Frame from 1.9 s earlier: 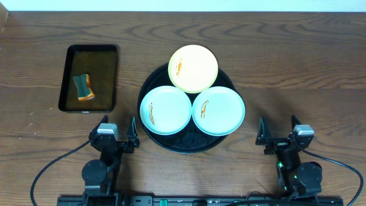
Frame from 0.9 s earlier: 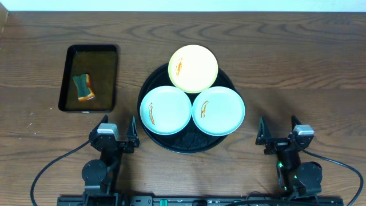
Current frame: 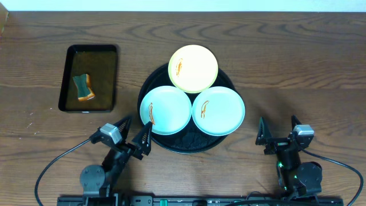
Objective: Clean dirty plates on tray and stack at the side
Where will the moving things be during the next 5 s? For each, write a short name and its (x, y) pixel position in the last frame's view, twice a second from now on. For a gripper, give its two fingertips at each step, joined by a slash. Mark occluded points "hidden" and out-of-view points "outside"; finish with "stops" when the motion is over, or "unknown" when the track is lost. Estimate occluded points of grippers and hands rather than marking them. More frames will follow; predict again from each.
robot's left gripper: (132, 115)/(150, 122) (109, 107)/(134, 110) (80, 89)/(109, 84) (79, 81)/(104, 74) (66, 88)/(86, 76) (76, 91)/(91, 84) (81, 94)/(94, 89) (86, 89)/(87, 89) (76, 87)/(91, 81) (73, 80)/(89, 73) (85, 86)/(93, 82)

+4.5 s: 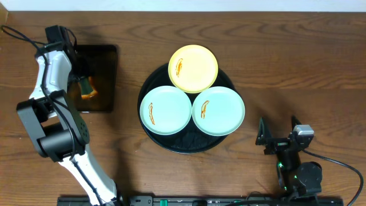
orange and green sponge: (86, 85) (87, 85) (87, 80) (79, 61) (80, 62) (73, 34) (78, 45) (79, 49) (79, 52) (75, 53) (69, 45)
robot's left gripper: (73, 80)/(89, 73) (85, 86)/(93, 82) (88, 81)/(89, 80) (72, 52)/(73, 51) (78, 59)/(79, 58) (71, 34)/(72, 33) (78, 46)/(79, 45) (79, 50)/(80, 49) (81, 52)/(81, 51) (76, 52)/(76, 51) (70, 43)/(71, 43)

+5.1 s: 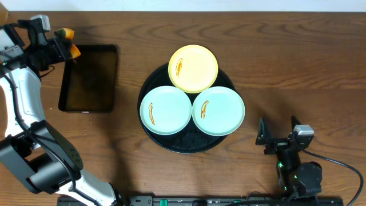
orange and green sponge: (68, 43) (65, 28) (63, 27) (79, 66) (70, 45) (79, 63) (57, 37) (74, 58) (43, 22) (86, 81) (49, 32)
robot's left gripper: (69, 42)/(70, 42) (69, 29)/(70, 28) (60, 18)/(61, 17) (83, 71)/(84, 70) (57, 36)/(58, 35) (88, 74)/(89, 73) (47, 26)/(48, 25) (85, 72)/(86, 71) (46, 24)/(47, 23) (83, 78)/(84, 77) (47, 33)/(49, 33)

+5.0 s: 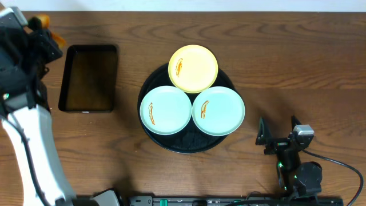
orange and green sponge: (49, 32) (63, 49) (78, 66) (89, 79) (87, 79) (79, 72) (65, 57) (133, 89) (157, 96) (157, 101) (156, 102)
robot's left gripper: (47, 33)/(49, 33) (80, 73)/(81, 72) (61, 39)/(62, 38) (86, 73)/(86, 73) (55, 36)/(56, 35) (77, 66)/(78, 65) (71, 59)/(72, 59) (137, 88)/(138, 88) (158, 96)/(159, 96) (158, 101)/(159, 100) (157, 101)/(158, 101)
robot's right gripper: (263, 117)/(292, 116) (263, 117)/(292, 116) (263, 117)/(292, 116) (263, 117)/(292, 116) (263, 117)/(292, 116) (263, 117)/(292, 116) (263, 117)/(293, 116) (256, 119)/(288, 107) (241, 106)/(268, 87) (219, 75)/(238, 73) (187, 85)/(202, 82)

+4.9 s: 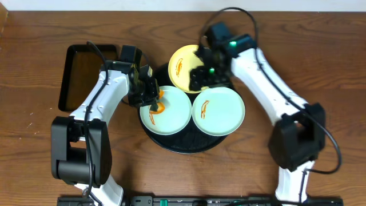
orange and green sponge: (156, 102) (156, 102) (156, 102) (156, 102) (156, 102) (155, 104) (157, 110) (160, 112) (162, 113) (164, 113) (159, 114)
robot's left gripper: (157, 101)/(158, 101) (157, 101)/(158, 101) (156, 101)/(157, 101) (156, 101)/(157, 101) (156, 101)/(157, 101) (155, 104)/(156, 103) (156, 110)/(158, 109) (158, 112)/(168, 108) (161, 114)/(163, 113) (167, 112)/(168, 112) (159, 111)/(160, 111)
robot's right gripper: (189, 87)/(207, 84) (186, 97)/(193, 95) (188, 99)/(193, 98) (185, 100)/(189, 99) stops

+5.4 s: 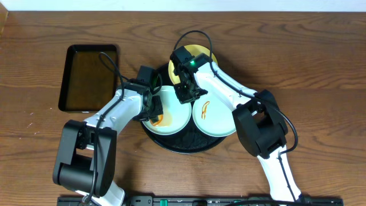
orange and green sponge: (154, 114) (150, 112) (157, 112) (153, 114) (151, 108) (154, 103) (158, 102) (161, 100) (164, 99) (158, 102) (152, 104)
robot's left gripper: (151, 115)/(152, 115) (148, 112)/(149, 112) (160, 113)/(161, 113) (149, 117)/(150, 116) (141, 107)/(142, 107) (158, 108)/(159, 108) (143, 114)/(144, 114) (155, 102)/(156, 102) (165, 100)/(166, 100) (146, 106)/(147, 106) (163, 107)/(164, 107)

